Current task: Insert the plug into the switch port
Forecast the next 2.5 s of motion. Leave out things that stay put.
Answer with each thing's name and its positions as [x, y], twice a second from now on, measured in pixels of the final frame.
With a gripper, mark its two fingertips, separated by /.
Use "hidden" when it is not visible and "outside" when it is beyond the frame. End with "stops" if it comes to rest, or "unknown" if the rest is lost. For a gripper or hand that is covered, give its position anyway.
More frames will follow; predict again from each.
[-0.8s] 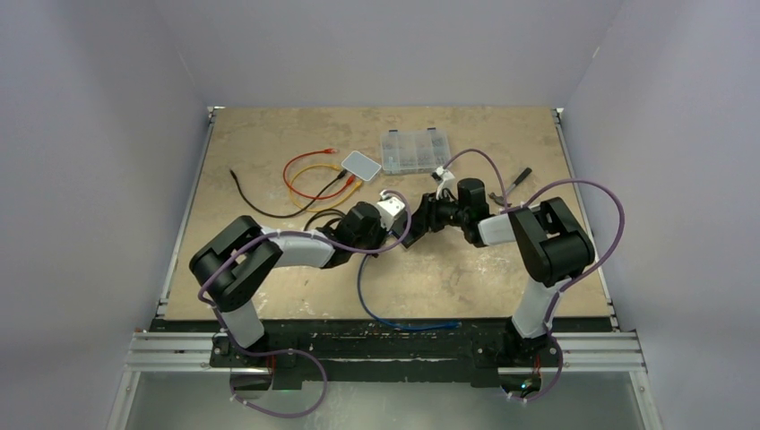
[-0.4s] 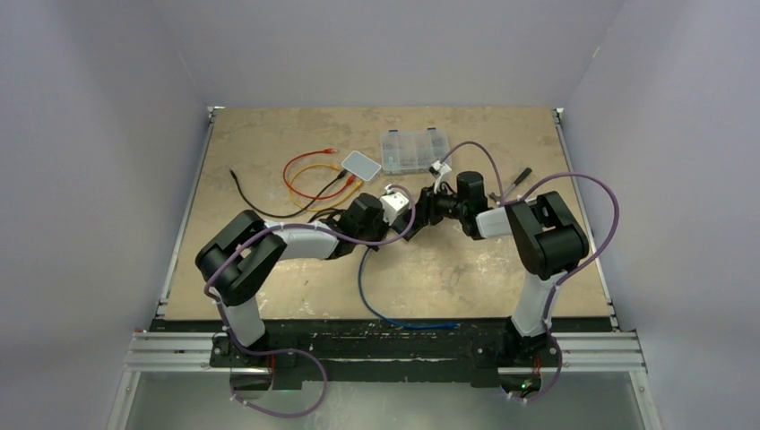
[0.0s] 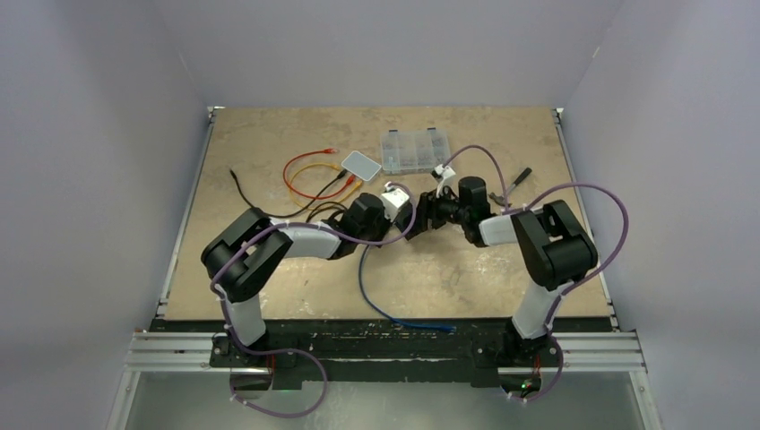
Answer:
black network switch: [405, 219] [405, 194] stops
blue ethernet cable: [369, 303] [376, 289] stops
robot's left gripper: [386, 227]/[388, 229] [391, 195]/[399, 201] [336, 168]/[370, 179] [250, 184]/[293, 186] [224, 204]/[270, 203] [220, 204]/[265, 201]
robot's right gripper: [403, 220]/[415, 214] [433, 186]/[462, 181] [525, 185]/[562, 188] [551, 193]/[591, 204] [551, 201]/[589, 213] [550, 200]/[588, 213]

